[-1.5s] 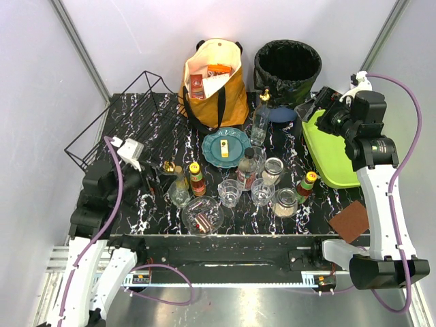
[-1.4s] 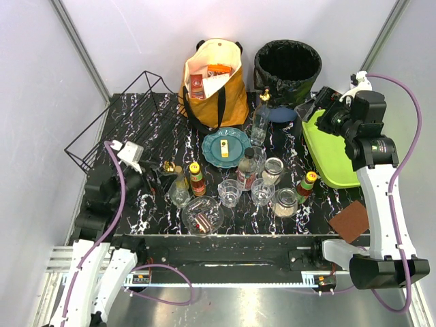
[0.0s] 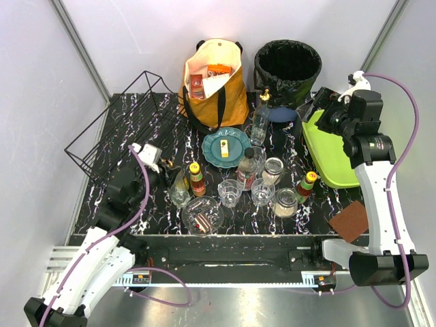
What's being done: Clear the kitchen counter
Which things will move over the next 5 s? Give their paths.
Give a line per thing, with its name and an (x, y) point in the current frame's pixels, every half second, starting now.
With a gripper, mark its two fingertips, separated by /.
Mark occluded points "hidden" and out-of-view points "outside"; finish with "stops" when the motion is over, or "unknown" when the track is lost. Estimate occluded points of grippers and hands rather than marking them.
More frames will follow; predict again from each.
clear glass bottle with gold pourer: (176, 187) (169, 176) (151, 160) (120, 137) (93, 113) (76, 116) (79, 129) (82, 137) stops
robot's left gripper: (173, 163)/(181, 167) (166, 158)/(174, 161) (142, 132)/(152, 134) (99, 102)/(112, 100) (61, 74)/(73, 68) (30, 90)/(40, 82) (48, 107)/(57, 100) (52, 121)/(60, 113) (38, 118)/(61, 96) (55, 91)/(87, 76) (194, 116)/(214, 130)
robot's right gripper: (299, 109)/(320, 118) (300, 109)/(321, 117) (302, 108)/(324, 116) (305, 106)/(328, 115) (305, 107)/(327, 116) (304, 107)/(326, 116) (305, 107)/(327, 116) (305, 107)/(328, 116) (306, 107)/(329, 116) (308, 105)/(332, 114) (304, 114)/(327, 123)

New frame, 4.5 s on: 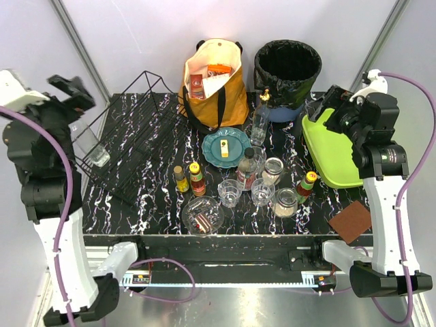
clear bottle with red label and black cap: (247, 171) (247, 171) (247, 171) (247, 171) (247, 171) (247, 167) (234, 137) (166, 93) (125, 88) (103, 91) (105, 100)
robot's left gripper: (47, 92)/(79, 76) (191, 114)/(211, 128) (243, 141)/(260, 160) (243, 148)/(259, 160) (250, 153)/(256, 157) (248, 152)/(255, 157) (239, 114)/(248, 119) (150, 69)/(161, 69) (81, 54)/(92, 50) (77, 66)/(87, 62) (83, 78)/(92, 73)
robot's right gripper: (308, 105)/(332, 113) (305, 114)/(327, 123) (300, 117)/(321, 125) (299, 119)/(320, 127) (300, 120)/(321, 129) stops

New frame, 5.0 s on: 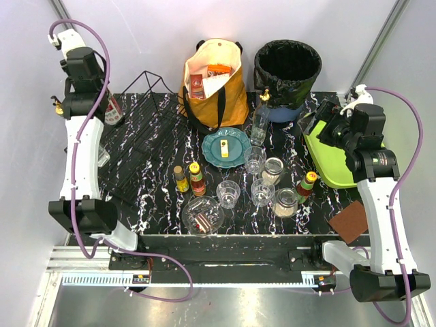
clear bottle with red label and black cap: (106, 100) (112, 110) stops
clear glass bottle with gold pourer: (260, 121) (260, 121) (260, 121) (260, 121) (260, 121) (260, 121) (260, 121) (261, 117) (261, 93) (208, 64) (156, 60)
robot's left gripper: (83, 78)/(92, 74) (92, 92)/(100, 88) (81, 87)/(107, 75) (122, 65)/(150, 65) (226, 100)/(244, 112) (248, 101)/(266, 111) (262, 95)/(271, 100) (266, 98)/(272, 102) (268, 65)/(276, 68) (188, 12)/(199, 12) (130, 14)/(140, 10)
robot's right gripper: (300, 122)/(322, 130) (300, 124)/(322, 133) (301, 124)/(323, 133) (301, 124)/(323, 133) (301, 123)/(323, 133) (301, 124)/(321, 134) (299, 131)/(319, 142) (299, 133)/(319, 144) (300, 131)/(321, 141) (302, 129)/(323, 139) (300, 127)/(320, 138)

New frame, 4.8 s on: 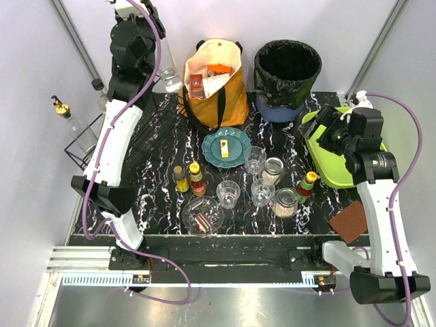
clear glass bottle with gold pourer: (163, 59) (141, 62) (136, 73) (132, 85) stops
robot's left gripper: (142, 9)/(152, 7) (106, 21)/(115, 16) (98, 31)/(106, 25) (96, 42)/(103, 37) (109, 60)/(116, 56) (103, 59)/(126, 46) (98, 42)/(126, 30) (125, 60)/(153, 60) (189, 139)/(209, 144) (186, 157)/(206, 163) (187, 166)/(203, 170)
robot's right gripper: (301, 127)/(321, 138) (298, 127)/(318, 138) (295, 125)/(315, 136) (293, 124)/(312, 135) (293, 124)/(312, 135) (292, 124)/(311, 135) (292, 124)/(311, 135) (288, 125)/(307, 136) (285, 131)/(302, 143) (287, 135)/(304, 147) (288, 137)/(305, 149)

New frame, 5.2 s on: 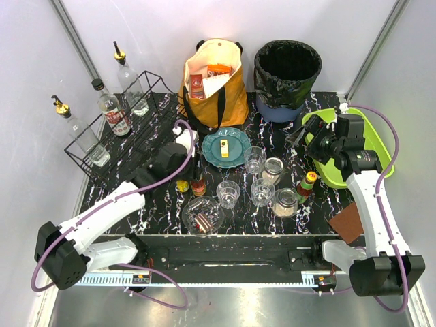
red sauce bottle with yellow cap: (197, 180) (196, 181) (187, 155) (151, 137) (116, 145) (110, 154) stops
robot's left gripper: (192, 167)/(202, 169) (192, 167)/(200, 169) (191, 136)/(200, 138) (141, 120)/(151, 119) (97, 129)/(107, 125) (95, 141)/(104, 136) (86, 141)/(109, 129) (74, 119)/(105, 108) (159, 130)/(184, 136) (165, 172)/(186, 175) (177, 170)/(184, 171)

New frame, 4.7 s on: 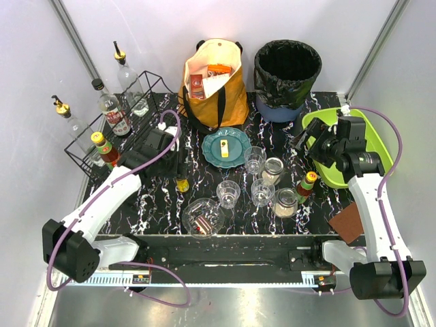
small yellow bottle with brown cap: (181, 180) (182, 179) (175, 145) (159, 131) (140, 127) stops
robot's left gripper: (169, 172)/(187, 174) (176, 169)/(183, 169) (171, 142)/(178, 143) (145, 114)/(153, 113) (132, 118)/(140, 117) (126, 118)/(140, 116) (120, 113)/(146, 109) (167, 104)/(191, 113) (261, 150)/(273, 170) (299, 164)/(309, 184) (311, 167)/(321, 186)
robot's right gripper: (291, 142)/(310, 154) (293, 144)/(312, 156) (293, 146)/(313, 157) (295, 148)/(314, 159) (294, 148)/(313, 160) (293, 149)/(313, 160) (293, 149)/(313, 160) (297, 144)/(316, 156) (319, 129)/(341, 142) (335, 138)/(359, 153) (333, 147)/(358, 161)

